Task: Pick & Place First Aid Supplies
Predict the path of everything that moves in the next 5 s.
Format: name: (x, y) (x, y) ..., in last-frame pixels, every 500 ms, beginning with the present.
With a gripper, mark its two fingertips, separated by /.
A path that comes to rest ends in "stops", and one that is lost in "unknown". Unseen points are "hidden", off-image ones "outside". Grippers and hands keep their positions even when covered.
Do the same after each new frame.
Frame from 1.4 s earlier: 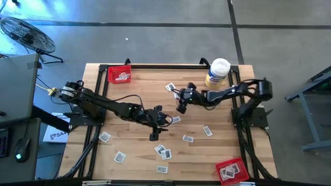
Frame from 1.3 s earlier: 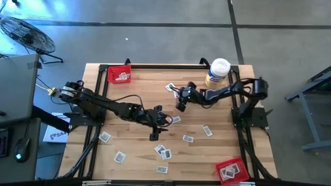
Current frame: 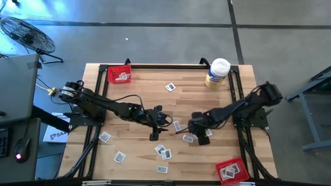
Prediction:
small white packet: (196, 135) (196, 135) (196, 135) (196, 135) (196, 135) (202, 142) (213, 153) (223, 165) (225, 171) stops
robot's right gripper: (195, 134)/(194, 131) (194, 128)/(193, 125) (195, 130)/(194, 127) (196, 132)/(195, 128) (197, 130)/(197, 130) (197, 130)/(197, 130) (201, 134)/(201, 134) (225, 159)/(225, 159) (232, 167)/(232, 167) (215, 164)/(215, 161) (183, 155)/(182, 152)

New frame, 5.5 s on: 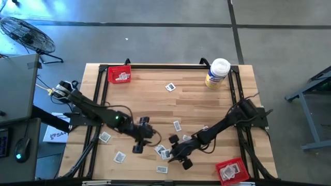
small white packet: (166, 154) (166, 155) (165, 154) (164, 152) (163, 149) (164, 146) (162, 147) (185, 157) (221, 169) (225, 173) (225, 173)
robot's left gripper: (153, 137)/(151, 143) (151, 141)/(150, 148) (152, 139)/(152, 146) (154, 140)/(153, 147) (154, 144)/(153, 151) (160, 147)/(157, 154) (162, 144)/(160, 151) (161, 147)/(159, 154) (162, 143)/(160, 150) (164, 139)/(164, 146) (176, 117)/(177, 124)
robot's right gripper: (172, 160)/(169, 156) (172, 160)/(170, 156) (171, 162)/(169, 159) (170, 158)/(168, 156) (167, 154)/(167, 154) (166, 149)/(166, 149) (166, 152)/(166, 152) (188, 159)/(188, 159) (223, 172)/(223, 172) (231, 173)/(231, 173) (230, 174)/(230, 169)

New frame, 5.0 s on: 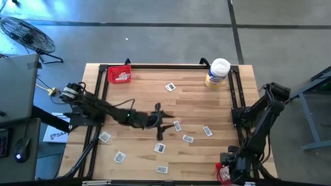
small white packet: (225, 173) (230, 168) stops
small white packet: (160, 148) (160, 148) (160, 148) (160, 148) (160, 148) (159, 146) (161, 142) (165, 138) (168, 134) stops
robot's left gripper: (176, 117)/(177, 124) (173, 104)/(174, 111) (159, 110)/(159, 117) (152, 116)/(152, 123) (152, 116)/(152, 122) (152, 116)/(152, 122) (152, 115)/(153, 121) stops
robot's right gripper: (230, 174)/(230, 169) (200, 142)/(199, 136) (176, 136)/(175, 130) (161, 153)/(159, 147) (163, 157)/(161, 152) (164, 149)/(163, 146) (164, 142)/(164, 142) (167, 133)/(167, 133) (169, 130)/(169, 126) (169, 129)/(169, 127) (169, 127)/(169, 127)

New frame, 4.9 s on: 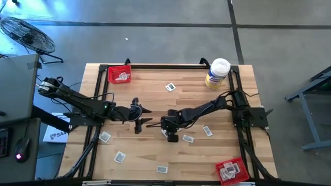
small white packet: (167, 133) (167, 134) hidden hidden (225, 166) (228, 169) stops
robot's right gripper: (169, 127)/(169, 127) (167, 129)/(167, 129) (173, 132)/(173, 132) (196, 144)/(196, 144) (231, 162)/(231, 162) (233, 167)/(233, 166) (211, 148)/(212, 144) (176, 103)/(177, 100) (166, 89)/(167, 86) (168, 91)/(168, 87) (170, 93)/(171, 90)

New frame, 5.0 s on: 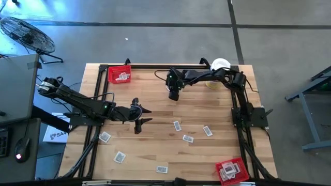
small white packet: (170, 87) (172, 98) (173, 108) (174, 107) (174, 107) hidden hidden hidden hidden (229, 173) (229, 173)
robot's right gripper: (170, 93)/(171, 90) (175, 104)/(175, 101) (176, 110)/(175, 107) (175, 109)/(175, 106) (177, 108)/(177, 108) (187, 129)/(187, 128) (219, 166)/(219, 166) (229, 174)/(230, 173) (206, 168)/(208, 163) (191, 139)/(191, 134) (184, 137)/(184, 132)

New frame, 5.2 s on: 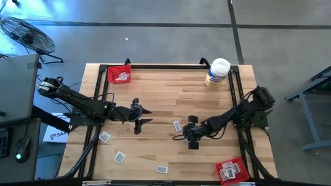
small white packet: (188, 138) (187, 138) (184, 134) (179, 126) (174, 121) (172, 118) (172, 118) hidden hidden hidden hidden
robot's left gripper: (152, 113)/(153, 119) (152, 113)/(153, 119) (152, 113)/(153, 119) (160, 117)/(161, 123) (169, 115)/(171, 121) (173, 114)/(174, 118) (173, 116)/(173, 116) (152, 87)/(152, 87) (122, 71)/(122, 71) (122, 74)/(123, 74) (118, 71)/(122, 72)
robot's right gripper: (184, 137)/(184, 132) (185, 136)/(185, 132) (185, 132)/(185, 132) (177, 127)/(177, 127) (172, 118)/(172, 118) (172, 117)/(172, 117) (171, 117)/(171, 116) (175, 119)/(176, 113) (174, 123)/(176, 118) (173, 126)/(174, 120) (174, 129)/(175, 123)

